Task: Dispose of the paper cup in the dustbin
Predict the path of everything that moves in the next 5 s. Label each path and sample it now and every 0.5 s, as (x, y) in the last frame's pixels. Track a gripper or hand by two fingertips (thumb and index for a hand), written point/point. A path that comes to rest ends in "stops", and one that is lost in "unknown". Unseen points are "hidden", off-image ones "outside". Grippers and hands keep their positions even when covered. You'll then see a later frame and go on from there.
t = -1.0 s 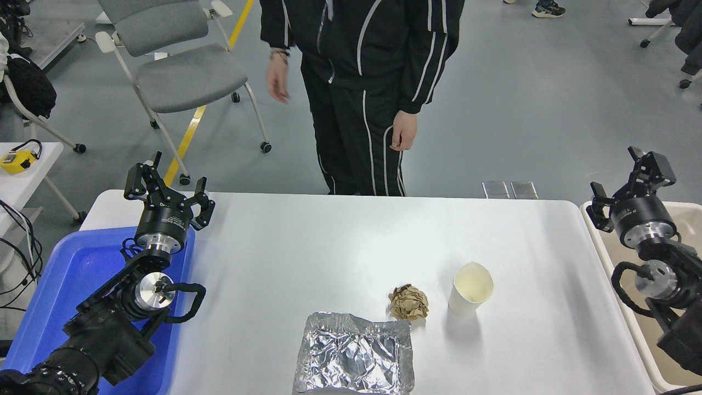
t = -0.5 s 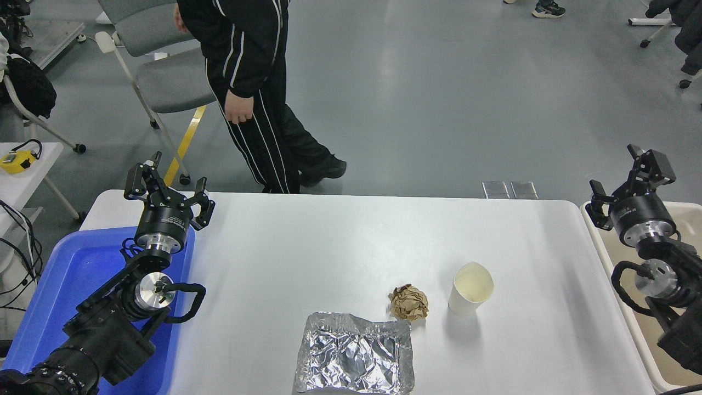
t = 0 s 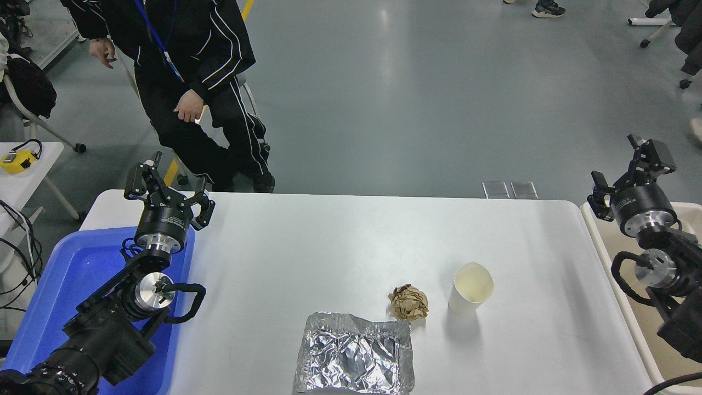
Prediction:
white paper cup: (469, 290) (469, 290) (469, 290) (469, 290) (469, 290) (469, 290) (470, 290) (480, 289) (477, 264) (556, 176) (652, 165)
right gripper: (596, 172)/(631, 136) (582, 134)/(601, 100) (505, 109)/(509, 103) (455, 212)/(453, 206) (460, 266)/(456, 261) (477, 283)/(472, 277) (484, 290)/(477, 283) (494, 288)/(488, 281) (493, 266)/(487, 259) (571, 182)/(567, 177) (662, 171)/(660, 166)
left hand: (114, 58)/(111, 68) (131, 45)/(129, 54) (176, 36)/(183, 44) (169, 47)/(178, 56) (170, 49)/(178, 58) (154, 29)/(161, 39) (146, 38)/(135, 49) (168, 27)/(156, 37) (184, 21)/(175, 43) (194, 25)/(186, 46) (181, 19)/(185, 33)
right hand: (175, 111)/(181, 120) (185, 71)/(190, 79) (175, 30)/(180, 40) (172, 44)/(179, 56) (172, 46)/(181, 59) (174, 58)/(181, 69) (169, 64)/(176, 75) stops

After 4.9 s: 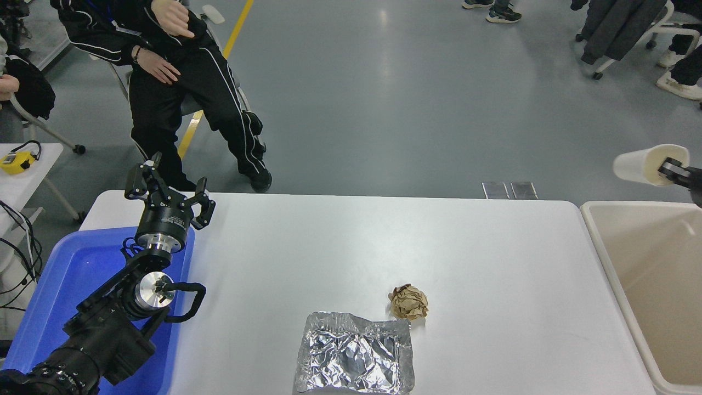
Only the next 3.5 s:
white paper cup: (652, 165) hidden hidden (683, 299) (673, 311) hidden hidden hidden
right gripper: (662, 171)/(660, 166) outside outside (690, 302)/(684, 290) (697, 308)/(678, 279) (684, 212)/(679, 215) (655, 134)/(676, 130) (620, 102)/(670, 54)
left hand: (184, 20)/(192, 35) (172, 15)/(165, 28) (122, 50)/(105, 75) outside (156, 4)/(161, 12) (102, 4)/(93, 10) (68, 3)/(50, 9) outside

